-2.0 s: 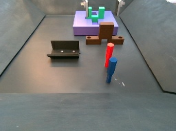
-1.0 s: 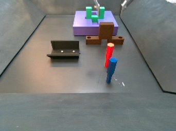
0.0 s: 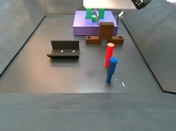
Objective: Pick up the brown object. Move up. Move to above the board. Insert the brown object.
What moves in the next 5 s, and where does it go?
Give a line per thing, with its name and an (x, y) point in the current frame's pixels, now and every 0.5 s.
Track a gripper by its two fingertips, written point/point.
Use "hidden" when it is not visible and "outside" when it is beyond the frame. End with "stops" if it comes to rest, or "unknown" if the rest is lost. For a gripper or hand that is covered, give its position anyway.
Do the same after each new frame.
brown T-shaped block: (105, 35) (105, 35) (105, 35) (106, 35) (107, 34) (107, 34) (106, 33) (107, 24) hidden hidden hidden
gripper: (97, 24)/(116, 24) (97, 25)/(115, 25) (98, 29)/(115, 29) (98, 32)/(116, 31) (103, 30)/(111, 30) (103, 31)/(111, 31) (102, 30)/(110, 30) (103, 20)/(111, 20) outside outside outside

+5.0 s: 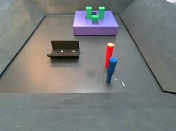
brown T-shaped block: hidden hidden hidden hidden hidden (95, 1) (93, 2) (94, 5) (95, 7) (95, 10) (95, 12)
gripper: outside outside outside outside outside outside outside outside outside/(94, 2) (94, 0)/(94, 2) (94, 5)/(94, 7)

